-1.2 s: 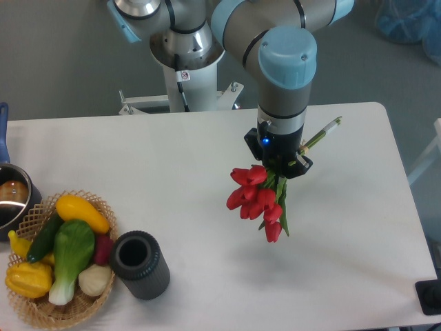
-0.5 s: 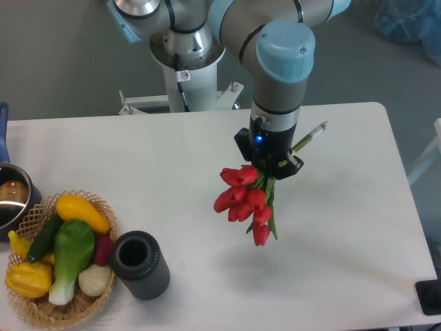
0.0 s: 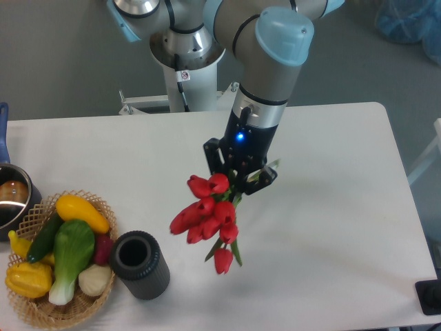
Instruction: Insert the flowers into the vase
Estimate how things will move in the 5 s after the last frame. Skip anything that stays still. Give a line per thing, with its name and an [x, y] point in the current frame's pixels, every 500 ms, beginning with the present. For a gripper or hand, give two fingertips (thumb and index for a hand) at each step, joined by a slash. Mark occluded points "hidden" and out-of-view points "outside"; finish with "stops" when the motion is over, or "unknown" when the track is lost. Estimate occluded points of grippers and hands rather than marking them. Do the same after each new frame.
red tulip bouquet: [218, 212] [177, 224] [160, 221] [144, 204] [118, 184] [106, 193] [99, 210] [104, 222] [108, 232] [111, 239] [114, 245]
gripper: [225, 199]/[225, 199] [188, 216]/[188, 216] [176, 212]/[176, 212] [162, 200]/[162, 200] [137, 187]/[137, 187] [114, 205]/[114, 205] [110, 213]/[110, 213] [116, 222]/[116, 222] [120, 231]/[120, 231] [122, 236]/[122, 236] [126, 242]/[126, 241]

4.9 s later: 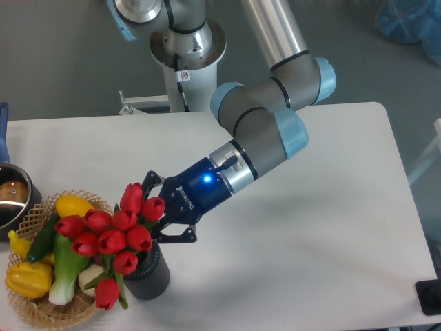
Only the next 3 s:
red tulip bouquet: [114, 243] [114, 250] [117, 252] [118, 253] [118, 253] [118, 253] [121, 244]
human hand: outside outside outside outside outside [170, 325]/[156, 296] [174, 316]/[160, 285]
gripper: [125, 240]/[125, 240] [128, 252]/[120, 239] [143, 260]/[120, 222] [154, 257]/[127, 217] [198, 240]/[165, 204] [258, 228]/[219, 202] [301, 218]/[261, 200]

